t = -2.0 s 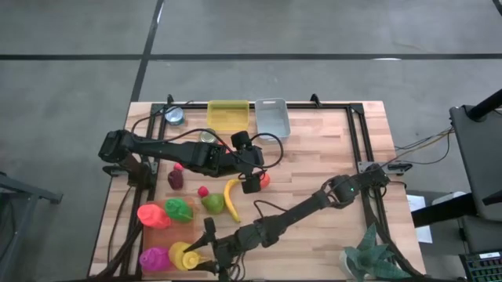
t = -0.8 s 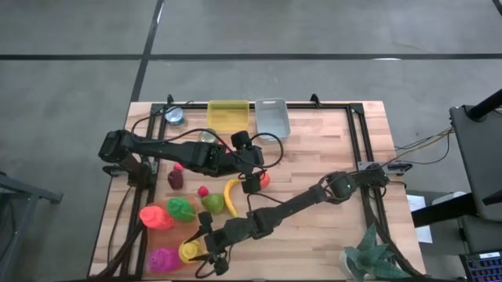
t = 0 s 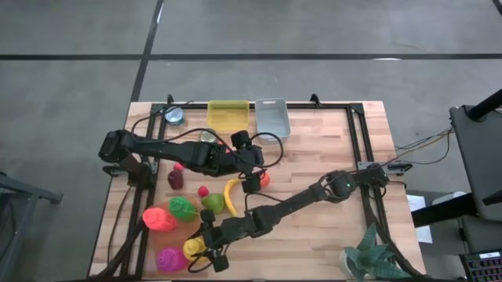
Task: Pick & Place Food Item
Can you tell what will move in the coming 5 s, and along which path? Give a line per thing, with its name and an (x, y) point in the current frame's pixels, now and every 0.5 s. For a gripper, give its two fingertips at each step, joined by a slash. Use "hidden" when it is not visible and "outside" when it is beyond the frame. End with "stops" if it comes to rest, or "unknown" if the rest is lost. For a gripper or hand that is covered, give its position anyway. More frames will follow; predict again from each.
robot's right gripper: (191, 255)/(188, 240) (192, 255)/(189, 241) (192, 258)/(188, 238) (190, 260)/(185, 239) (193, 261)/(187, 240) (196, 263)/(190, 242) (204, 266)/(198, 245) (235, 245)/(232, 224) (274, 221)/(270, 201) (290, 184)/(288, 166) (292, 185)/(289, 166)

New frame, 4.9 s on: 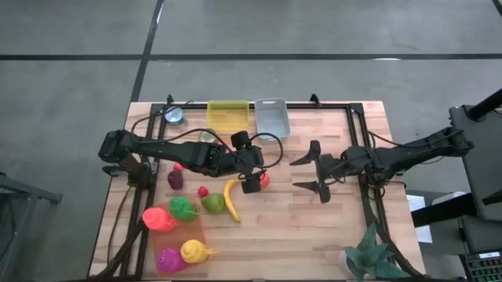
robot's left gripper: (261, 149)/(266, 169) (261, 148)/(266, 169) (261, 149)/(266, 169) (254, 148)/(260, 167) (237, 144)/(244, 162) (230, 140)/(239, 155) (218, 140)/(229, 152) (214, 141)/(226, 153) (213, 144)/(225, 155) stops

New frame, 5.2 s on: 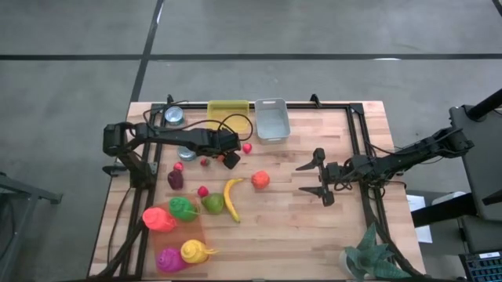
red tomato cluster: (223, 153) (223, 153) (223, 153) (224, 154) (229, 152) (240, 146) (253, 137) (266, 127) (279, 118) (274, 126) (271, 131)
robot's left gripper: (217, 144)/(229, 154) (219, 146)/(227, 152) (224, 148)/(226, 149) (226, 148)/(226, 149) (231, 147)/(231, 147) (241, 143)/(241, 143) (259, 129)/(259, 129) (270, 113)/(270, 113) (279, 112)/(279, 112) (279, 122)/(279, 122) (280, 125)/(280, 125)

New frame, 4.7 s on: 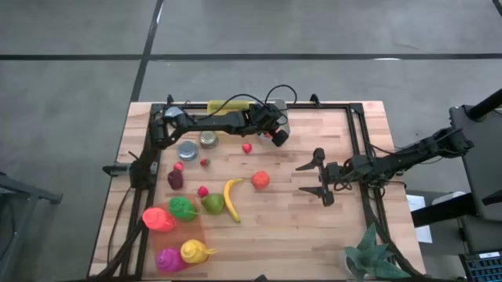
robot's left gripper: (279, 124)/(279, 124) (280, 125)/(282, 127) (274, 126)/(280, 134) (260, 146)/(266, 156) (254, 144)/(261, 153) (248, 143)/(256, 150) (247, 140)/(254, 147) (246, 140)/(253, 146) (245, 143)/(253, 149) stops

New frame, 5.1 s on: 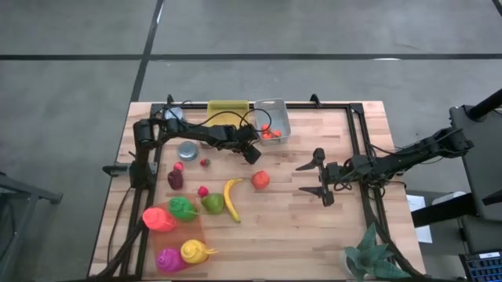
robot's left gripper: (244, 145)/(251, 151) (245, 145)/(251, 151) (247, 143)/(253, 148) (248, 143)/(254, 149) (247, 147)/(253, 152) (248, 149)/(254, 154) (242, 148)/(253, 158) (243, 151)/(253, 160) (245, 154)/(252, 161) stops

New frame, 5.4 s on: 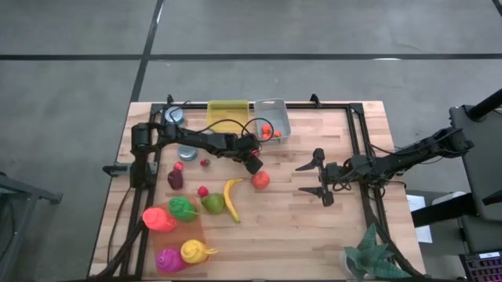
small red strawberry: (255, 154) (255, 153) (255, 151) (254, 150) (254, 149) (253, 149) (253, 148) (256, 144) (262, 133) (269, 118) (271, 115)
robot's left gripper: (247, 154)/(254, 161) (249, 148)/(260, 159) (249, 147)/(259, 159) (251, 147)/(260, 158) (253, 150)/(259, 158) (254, 151)/(258, 157) (254, 151)/(258, 157) (254, 149)/(259, 155) (262, 131)/(268, 137) (271, 114)/(277, 120) (270, 116)/(277, 121)

